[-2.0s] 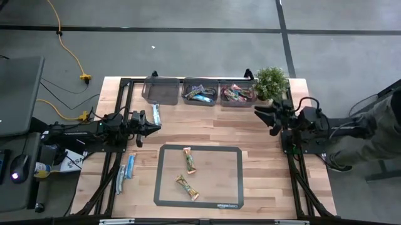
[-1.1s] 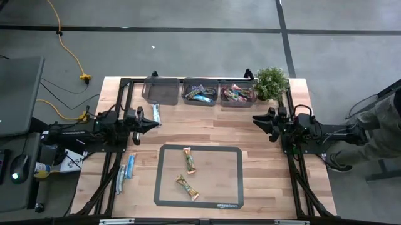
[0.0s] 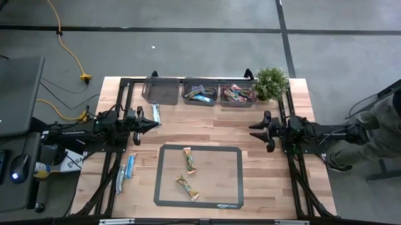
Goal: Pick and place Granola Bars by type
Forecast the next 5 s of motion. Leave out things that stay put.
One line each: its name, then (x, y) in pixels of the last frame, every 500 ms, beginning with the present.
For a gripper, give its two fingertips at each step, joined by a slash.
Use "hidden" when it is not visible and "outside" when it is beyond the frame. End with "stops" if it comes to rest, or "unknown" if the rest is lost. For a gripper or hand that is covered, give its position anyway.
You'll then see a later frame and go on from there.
robot's left gripper: (158, 124)/(158, 124) (158, 124)/(158, 124) (151, 118)/(151, 118) (125, 98)/(125, 98) (128, 104)/(128, 104) (141, 110)/(141, 110) (151, 118)/(156, 119) (151, 110)/(162, 110) (150, 113)/(160, 111) (152, 115)/(162, 114) (152, 117)/(162, 116)

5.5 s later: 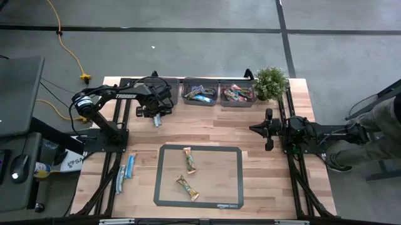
white and blue granola bar: (157, 115) (157, 115) (157, 115) (157, 115) (159, 118) (172, 122) (186, 121) (186, 104) (172, 71) (160, 75) (158, 81)
robot's left gripper: (153, 117)/(160, 116) (154, 118)/(160, 117) (154, 118)/(160, 118) (154, 118)/(160, 118) (156, 119)/(159, 119) (165, 126)/(168, 126) (192, 124)/(192, 125) (190, 107)/(189, 108) (173, 61)/(174, 62) (157, 74)/(158, 72) (160, 81)/(161, 78)

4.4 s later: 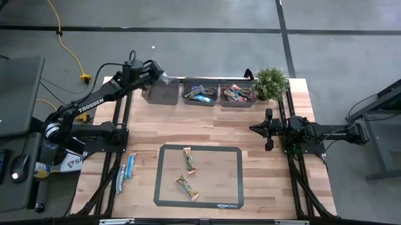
white and blue granola bar: (160, 74) (157, 79) (162, 85) (162, 88) (163, 90) (165, 91) stops
robot's left gripper: (162, 72)/(163, 70) (157, 77)/(158, 75) (164, 87)/(164, 84) (163, 88)/(163, 85) (166, 89)/(166, 86) (167, 90)/(167, 87) (166, 92)/(168, 84) (174, 82)/(179, 77) (151, 90)/(157, 88) (148, 108)/(152, 109) (157, 127)/(156, 135)

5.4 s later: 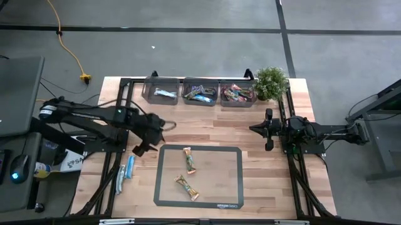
robot's left gripper: (164, 141)/(158, 150) (179, 147)/(171, 153) (186, 153)/(177, 157) (193, 155)/(184, 157) (194, 150)/(185, 153) (193, 152)/(184, 155) (193, 154)/(184, 157) (193, 155)/(184, 158) (191, 155)/(183, 158) (189, 155)/(186, 157) (194, 153)/(192, 154)

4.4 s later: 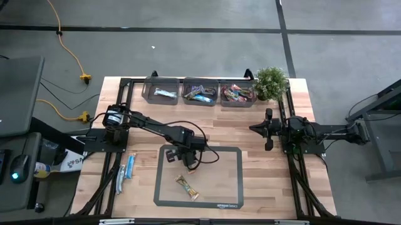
green and gold granola bar: (189, 160) (191, 159) (197, 155) (200, 137) (194, 109) (183, 84) (168, 69) (156, 64) (159, 82) (161, 92) (161, 97)
robot's left gripper: (189, 156)/(185, 157) (193, 153)/(191, 154) (199, 150)/(197, 152) (202, 137)/(200, 140) (197, 108)/(196, 110) (183, 83)/(183, 86) (169, 63)/(169, 66) (155, 68)/(156, 69) (154, 89)/(155, 90) (153, 92)/(153, 94) (158, 97)/(159, 99)

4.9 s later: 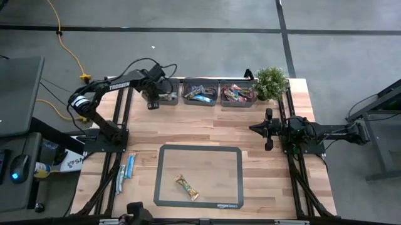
robot's left gripper: (157, 96)/(157, 98) (161, 96)/(161, 100) (161, 89)/(162, 96) (168, 84)/(170, 91) (169, 84)/(170, 90) (159, 90)/(158, 96) (146, 98)/(145, 105) (150, 108)/(148, 114) (162, 121)/(159, 128) (174, 156)/(170, 163) (182, 166)/(177, 173)

